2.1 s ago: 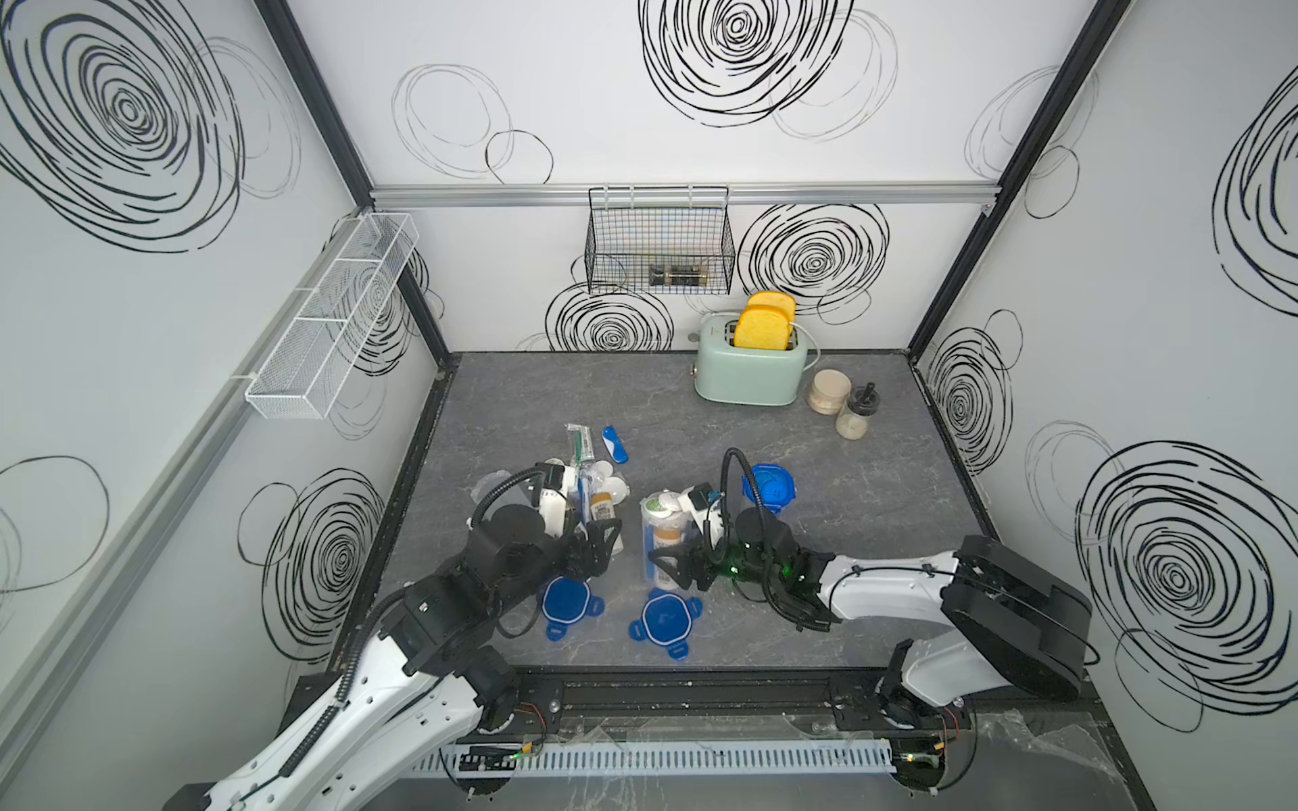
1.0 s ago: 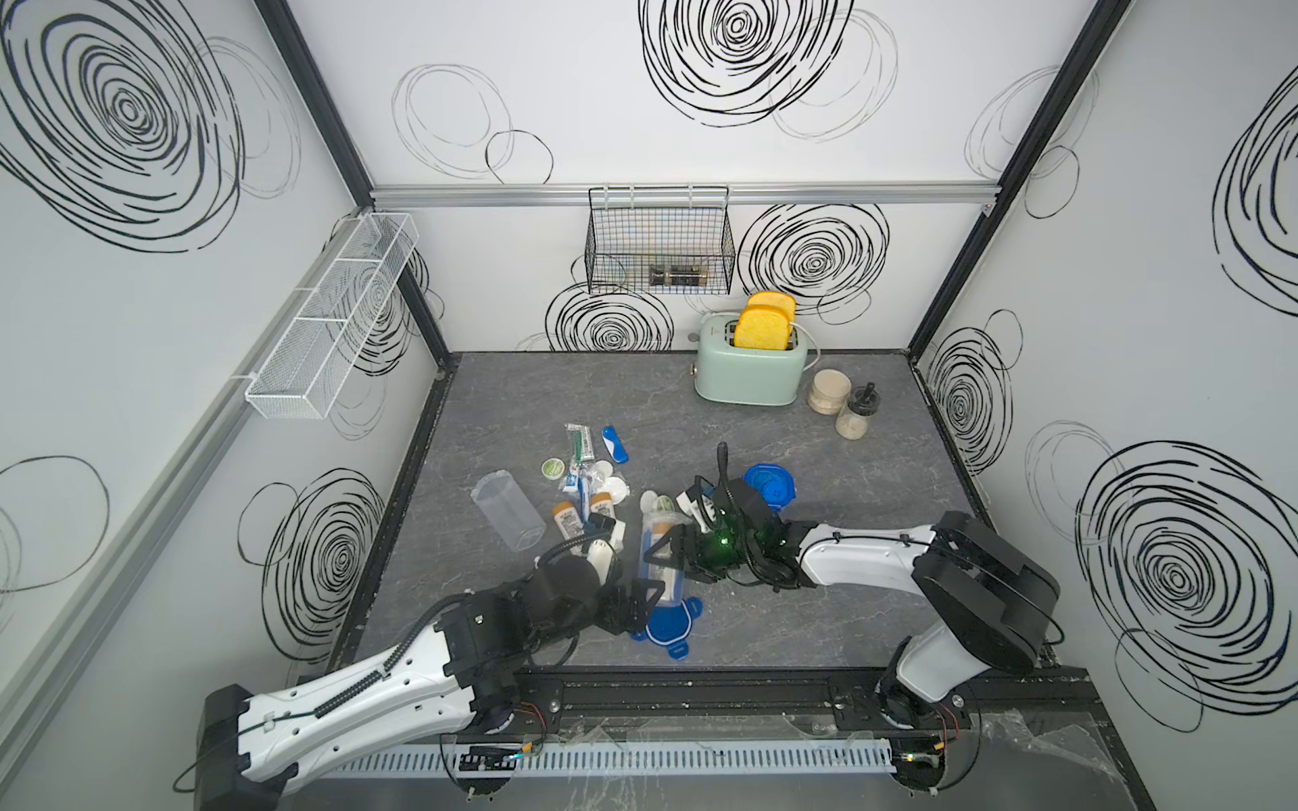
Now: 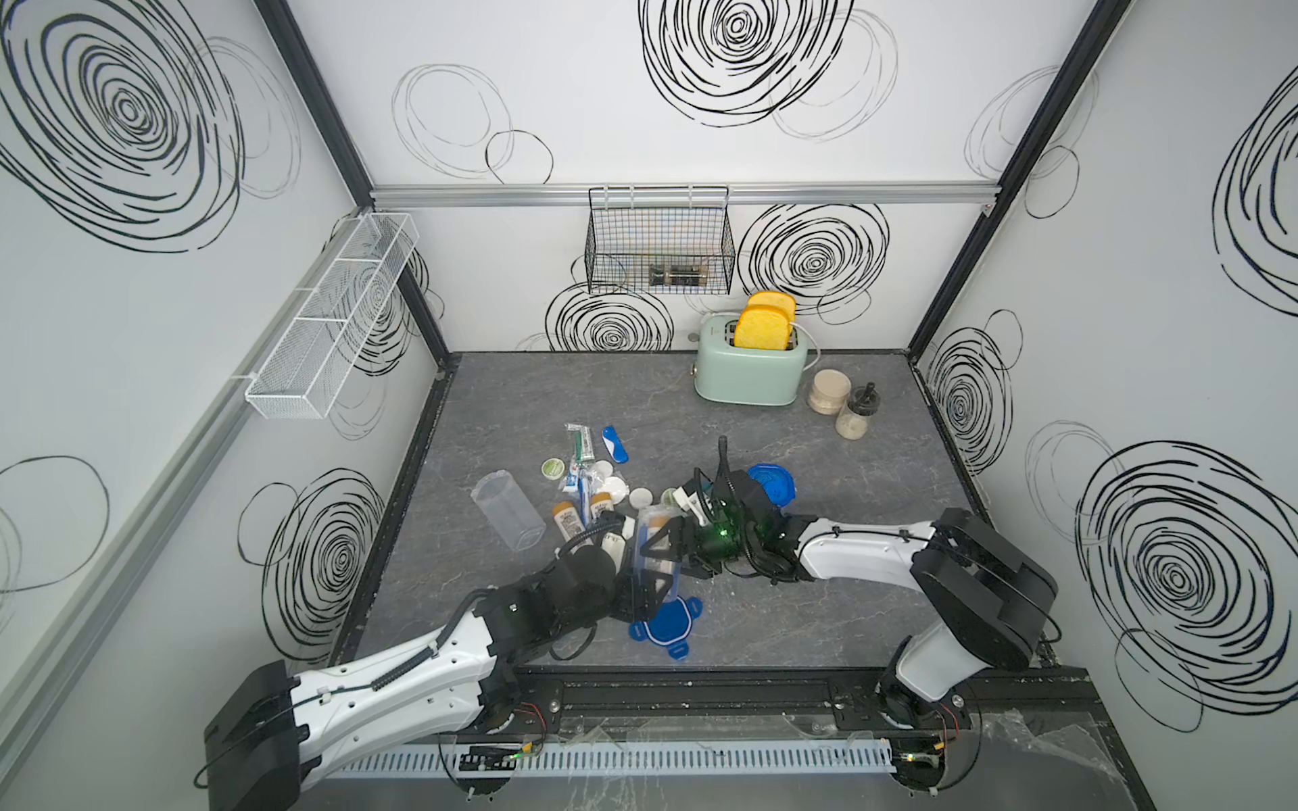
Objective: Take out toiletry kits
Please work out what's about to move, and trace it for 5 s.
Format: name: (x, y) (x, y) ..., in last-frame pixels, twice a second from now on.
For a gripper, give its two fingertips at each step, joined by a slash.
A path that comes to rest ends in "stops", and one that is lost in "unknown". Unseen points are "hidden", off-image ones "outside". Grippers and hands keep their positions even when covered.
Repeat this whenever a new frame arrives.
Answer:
white bottle with orange cap: (657, 551) (656, 553) (653, 555) (646, 549) (643, 538) (647, 525) (658, 502) (659, 497) (661, 492) (667, 481) (671, 471)
small round green tin: (671, 499) (671, 499) (671, 500) (671, 501) (671, 501) (680, 496) (692, 489) stops
blue folding comb: hidden hidden hidden hidden hidden (649, 558) (653, 545) (662, 538) (680, 538) (700, 549) (703, 549)
blue travel toothbrush: (639, 551) (639, 551) (636, 553) hidden hidden hidden hidden (639, 519) (641, 515) (647, 505) (649, 496)
robot's left gripper: (636, 573)/(671, 580) (640, 578)/(673, 585) (632, 585)/(663, 591) (623, 580)/(656, 584) (615, 572)/(650, 576) (606, 574)/(641, 577) (612, 565)/(647, 565) (611, 567)/(647, 565) (613, 571)/(649, 571) (629, 551)/(663, 550) (632, 544)/(665, 543)
robot's right gripper: (641, 552)/(660, 565) (641, 551)/(660, 564) (637, 551)/(666, 567) (652, 549)/(685, 558) (682, 553)/(714, 551) (722, 569)/(753, 559) (728, 577)/(757, 565) (732, 581)/(760, 567) (735, 583)/(763, 570) (743, 585)/(773, 577) (741, 592)/(773, 583)

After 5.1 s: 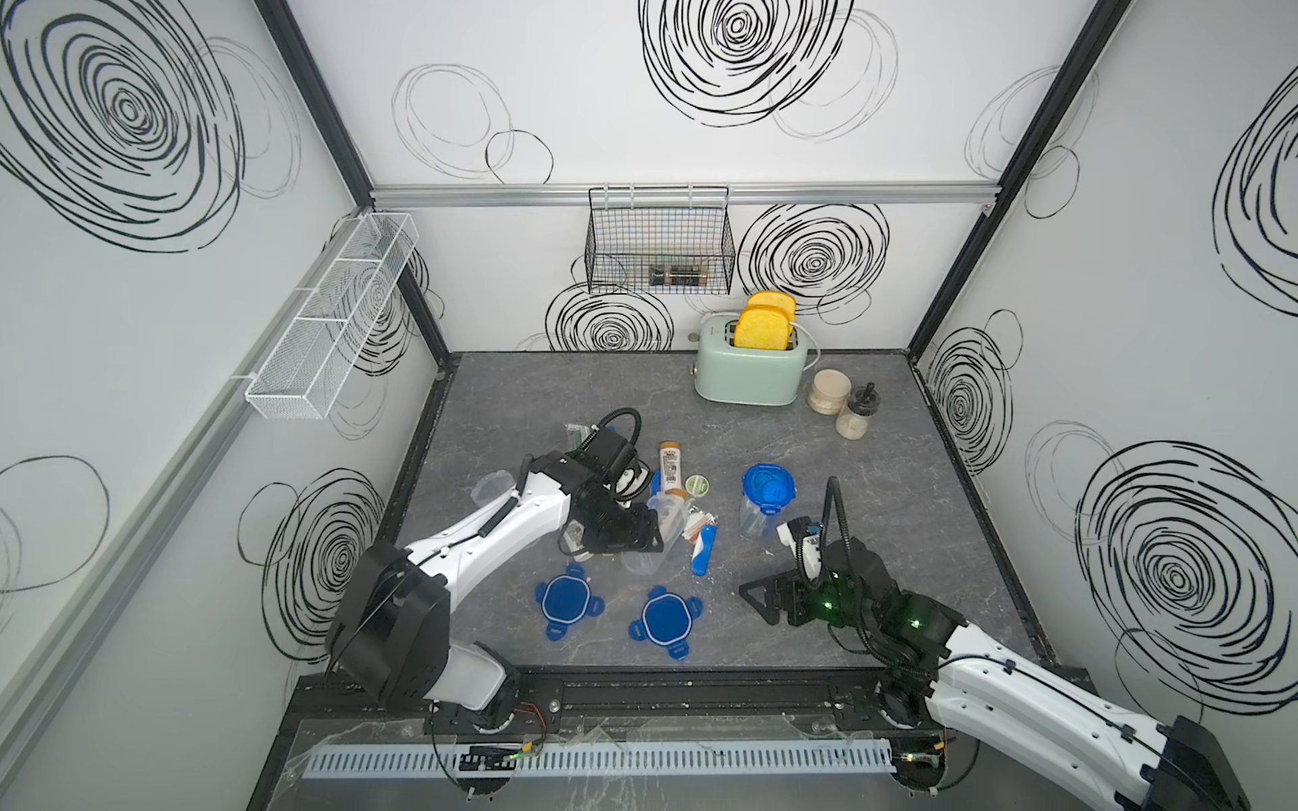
clear plastic container: (653, 535) (637, 556) (639, 503) (655, 406) (648, 412) stops
robot's left gripper: (628, 550)/(662, 550) (614, 583)/(648, 585) (621, 528)/(655, 526) (638, 429)/(668, 425) (631, 433)/(659, 429) (623, 438)/(664, 433) (608, 408)/(655, 405) (535, 472)/(585, 465) (539, 475)/(587, 469) stops
robot's right gripper: (740, 591)/(772, 582) (737, 592)/(766, 581) (736, 592)/(765, 580) (737, 590)/(766, 579) (737, 591)/(765, 580) (738, 590)/(766, 579) (739, 593)/(769, 583) (749, 532)/(789, 522) (755, 472)/(804, 470) (744, 487)/(790, 474) (727, 498)/(770, 476)

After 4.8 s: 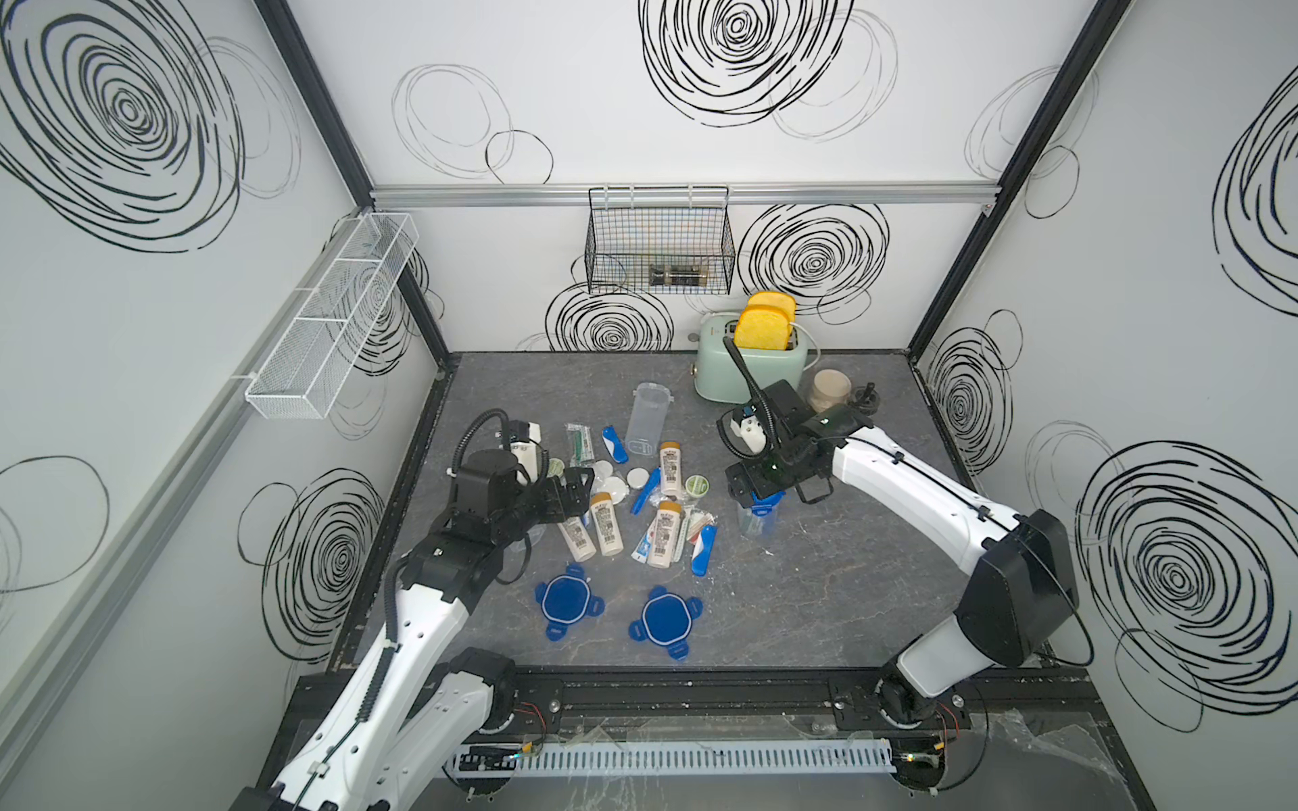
robot's left gripper: (545, 478)/(592, 473) (546, 478)/(593, 473) (547, 479)/(594, 474) (549, 480)/(595, 475) (550, 481)/(596, 476) (567, 483)/(613, 484) (571, 483)/(617, 486) (571, 484)/(618, 486) (575, 485)/(621, 489) (663, 490)/(694, 502) (730, 484)/(758, 494)
robot's right gripper: (732, 494)/(775, 473) (735, 493)/(779, 475) (747, 491)/(793, 477) (761, 502)/(805, 504) (748, 515)/(784, 521) (769, 505)/(804, 507) (768, 498)/(802, 500) (760, 516)/(790, 517) (756, 523)/(781, 522) (779, 529)/(801, 536) (798, 497)/(810, 511)

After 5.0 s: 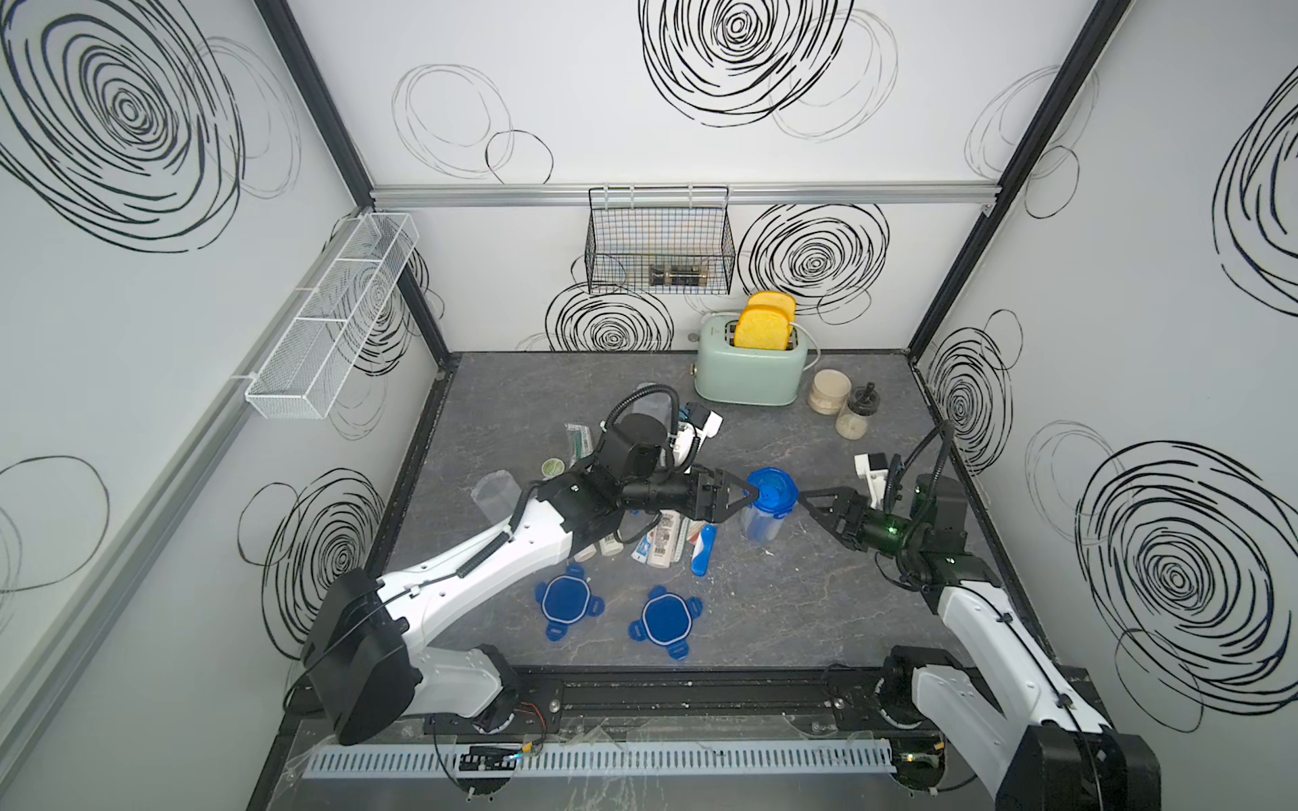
robot's left gripper: (730, 484)/(758, 494) (730, 475)/(759, 485) (729, 479)/(757, 489) (725, 476)/(753, 487) (724, 476)/(753, 487) (760, 482)/(773, 484) (783, 498)/(788, 494) stops
robot's right gripper: (798, 497)/(810, 511) (780, 504)/(788, 516) (776, 507)/(788, 519) (774, 503)/(786, 515) (764, 508)/(775, 519) (783, 532)/(795, 544) (788, 531)/(799, 542) (787, 532)/(798, 542) (779, 533)/(789, 537) (758, 530)/(770, 527) (757, 524)/(766, 518)

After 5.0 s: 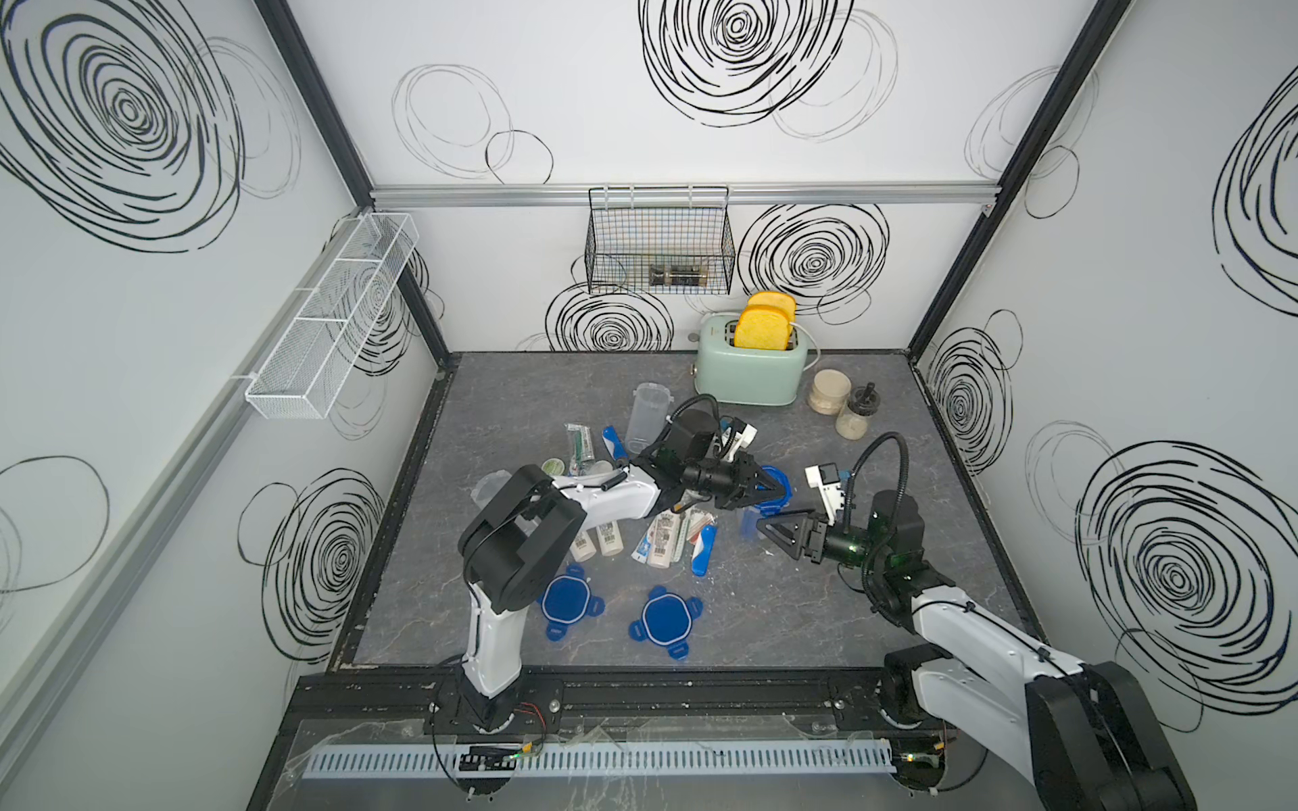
robot's left gripper: (782, 495)/(785, 493) (784, 495)/(787, 493) (786, 495)/(788, 494) (789, 495)/(791, 494) (746, 458)/(762, 451) (729, 507)/(749, 503) (742, 504)/(757, 501) (742, 491)/(757, 488) (740, 485)/(758, 482) (779, 500)/(788, 499) (774, 510)/(779, 509)
robot's right gripper: (757, 524)/(766, 518) (753, 527)/(761, 520) (752, 530)/(758, 524) (749, 541)/(749, 527) (757, 529)/(765, 515) (786, 470)/(810, 474) (774, 494)/(792, 500) (757, 532)/(770, 534) (751, 541)/(764, 540) (772, 546)/(783, 543) (771, 549)/(780, 545)

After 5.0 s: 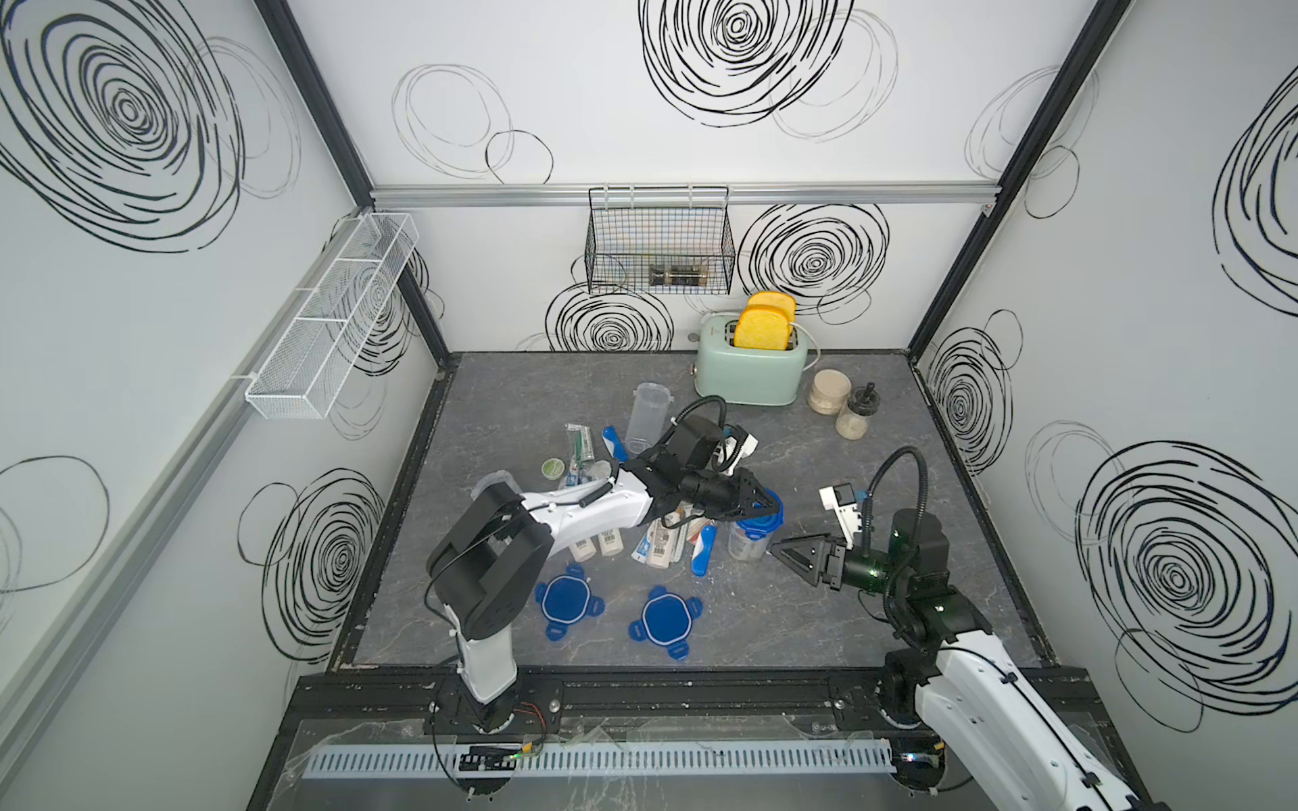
robot's left gripper: (774, 511)/(779, 509) (774, 510)/(779, 508) (774, 509)/(778, 508) (774, 509)/(778, 507) (774, 508)/(778, 507) (774, 508)/(778, 507) (774, 508)/(778, 507) (775, 509)/(779, 508) (777, 512)/(780, 511) (778, 511)/(781, 510) (734, 469)/(754, 467)
robot's right gripper: (771, 549)/(780, 545) (764, 550)/(771, 545) (754, 551)/(761, 546) (748, 549)/(755, 544) (748, 551)/(757, 547) (746, 547)/(756, 544) (739, 544)/(749, 541) (737, 549)/(746, 542) (736, 559)/(744, 547) (732, 571)/(734, 547) (737, 533)/(747, 506)

